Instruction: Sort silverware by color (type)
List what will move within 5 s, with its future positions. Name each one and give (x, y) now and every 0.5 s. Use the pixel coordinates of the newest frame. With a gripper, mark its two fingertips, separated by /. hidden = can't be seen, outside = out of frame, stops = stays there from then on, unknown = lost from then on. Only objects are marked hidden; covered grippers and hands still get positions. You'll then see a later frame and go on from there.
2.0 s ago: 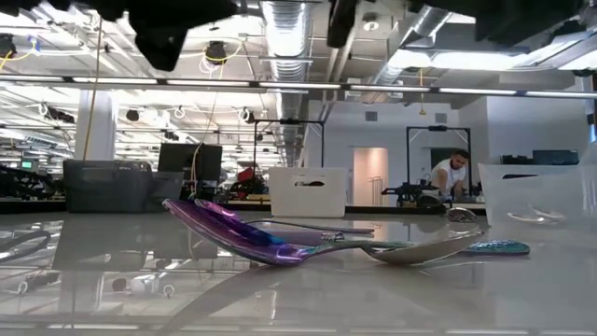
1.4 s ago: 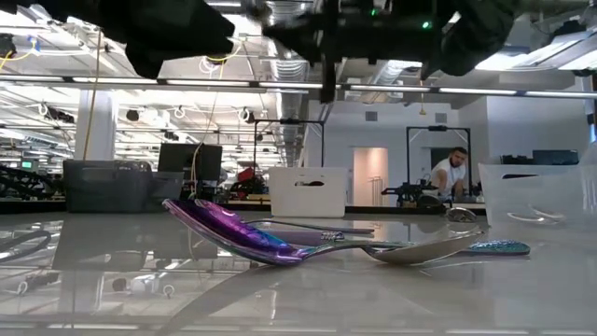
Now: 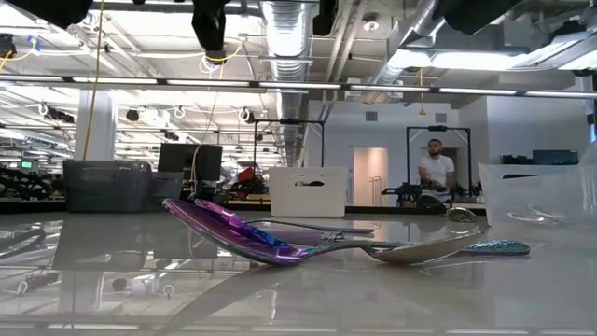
dark metal spoon: hidden hidden (216, 11) (212, 17) (222, 20) (230, 21) (228, 34) (264, 88) (304, 148) (308, 162) (303, 162)
robot's left gripper: outside outside (229, 8)/(229, 8) (216, 19)/(216, 19) (231, 33)/(231, 33) (239, 37)/(239, 37) (235, 51)/(235, 50) (198, 63)/(198, 50) (174, 63)/(172, 46) (174, 58)/(172, 40) (176, 51)/(173, 32)
robot's right gripper: outside outside outside outside/(244, 2) outside/(239, 20) (229, 1)/(237, 23) (230, 16)/(231, 16) (262, 86)/(262, 86) (311, 148)/(312, 148) (311, 152)/(313, 154) (309, 155)/(313, 160)

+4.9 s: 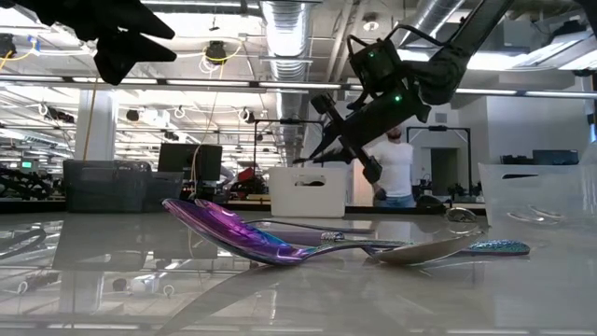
iridescent spoon: (275, 221) (275, 221) (275, 221) (275, 221) (275, 221) (275, 221) (283, 221) (302, 168) (306, 83) (284, 72) (262, 60)
robot's left gripper: (176, 52)/(174, 33) (176, 51)/(172, 32) (162, 47)/(153, 24) (162, 71)/(144, 47) (191, 161)/(170, 150) (172, 140)/(156, 137) (180, 134)/(163, 132) (193, 64)/(177, 54) (184, 42)/(172, 24) (211, 60)/(211, 37) (234, 48)/(239, 26)
robot's right gripper: (310, 155)/(313, 159) (308, 157)/(318, 170) (324, 116)/(332, 133) (396, 28)/(395, 56) (368, 76)/(362, 98) (263, 189)/(275, 191) (276, 248)/(283, 246) (291, 188)/(292, 188) (316, 67)/(317, 69) (274, 45)/(275, 47) (249, 49)/(251, 50)

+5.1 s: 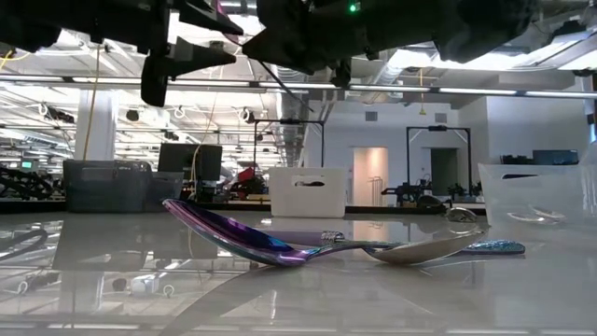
iridescent spoon: (257, 58) (253, 66) (233, 68) (152, 73) (139, 110) (130, 139) (126, 165) hidden hidden hidden hidden
robot's left gripper: (236, 50)/(241, 28) (244, 57)/(247, 46) (238, 32)/(238, 32) (166, 63)/(166, 63) (159, 115)/(160, 115) (148, 145)/(148, 145) (141, 161)/(141, 161) (137, 157)/(144, 159) (185, 107)/(190, 105) outside (204, 51)/(184, 32)
robot's right gripper: (250, 49)/(251, 51) (250, 60)/(252, 60) (247, 50)/(259, 54) outside outside/(357, 10) (391, 47)/(384, 55) (406, 84)/(395, 82) (404, 87)/(394, 84) (453, 38)/(413, 69) (379, 66)/(370, 89) (415, 143)/(382, 159)

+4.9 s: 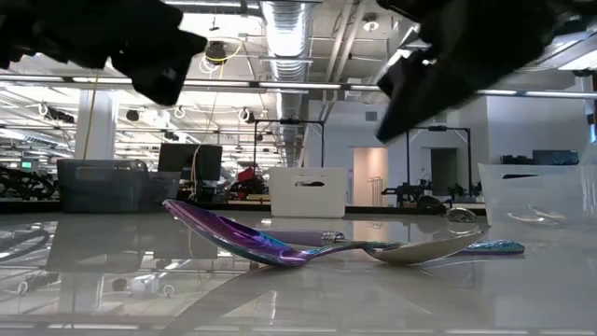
iridescent spoon: (322, 246) (297, 248) (299, 249) (294, 245) (294, 205) (319, 122) (343, 39) (356, 36) (304, 45) (304, 48) (303, 56)
robot's left gripper: (201, 36)/(180, 14) (217, 41)/(198, 21) (217, 36)/(198, 13) (221, 43)/(204, 22) (225, 55)/(210, 35) (229, 58)/(216, 40) (232, 64)/(221, 46) (249, 85)/(249, 69) (283, 59)/(287, 42) (299, 43)/(305, 27) (304, 42)/(304, 42)
robot's right gripper: (397, 115)/(372, 133) (429, 250)/(399, 245) (399, 201)/(375, 200) (382, 188)/(357, 186) (384, 249)/(359, 239) (393, 260)/(385, 258) (388, 64)/(383, 68) (366, 45)/(367, 45) (302, 55)/(306, 55) (301, 57)/(304, 57) (297, 60)/(306, 58)

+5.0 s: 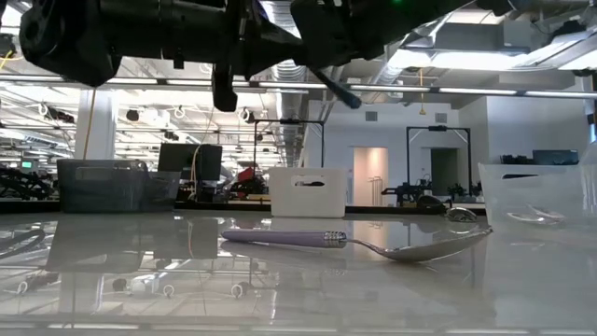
iridescent spoon: (303, 56) (217, 78) (138, 105) (125, 140) hidden hidden hidden hidden hidden hidden hidden
lavender-handled spoon: (356, 244) (356, 244) (356, 244) (356, 244) (356, 244) (356, 244) (356, 244) (356, 244) (355, 241) (448, 49) (499, 66)
robot's left gripper: (304, 42)/(304, 42) (256, 65)/(256, 65) (146, 112)/(146, 112) (125, 154)/(125, 154) (118, 164)/(121, 165) (165, 118)/(172, 115) (214, 41)/(203, 23) (214, 39)/(199, 22) (215, 52)/(200, 36) stops
robot's right gripper: (297, 60)/(306, 58) (310, 42)/(323, 43) (320, 87)/(327, 88) (330, 88)/(335, 92) (334, 93)/(339, 96) (354, 71)/(348, 95) (333, 126)/(337, 146) (302, 225)/(327, 222) (331, 250)/(335, 247) (405, 77)/(401, 80) (578, 15)/(565, 19)

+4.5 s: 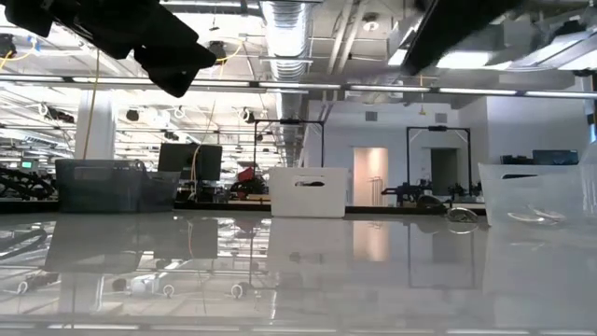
lavender-handled spoon: (448, 49) (499, 66) (551, 84) (585, 119) (590, 154) hidden hidden hidden hidden hidden hidden
shiny metal spoon: (460, 215) (460, 215) (460, 215) (460, 215) (460, 215) (460, 215) (460, 215) (460, 215) (458, 215) (445, 195) (419, 105)
robot's left gripper: (212, 57)/(197, 40) (214, 56)/(200, 40) (230, 59)/(222, 43) (238, 68)/(235, 57) (244, 76)/(243, 67) (245, 77)/(244, 68) (245, 76)/(244, 67) (244, 76)/(240, 68) (242, 79)/(237, 73) (241, 80)/(238, 72) (257, 43)/(256, 31)
robot's right gripper: (405, 77)/(401, 80) (578, 15)/(565, 19) (568, 49)/(555, 51) outside/(586, 122) outside/(582, 146) outside/(546, 145) (480, 126)/(451, 123) (471, 192)/(447, 191) (465, 217)/(446, 217) (444, 205)/(442, 205) (429, 86)/(426, 86)

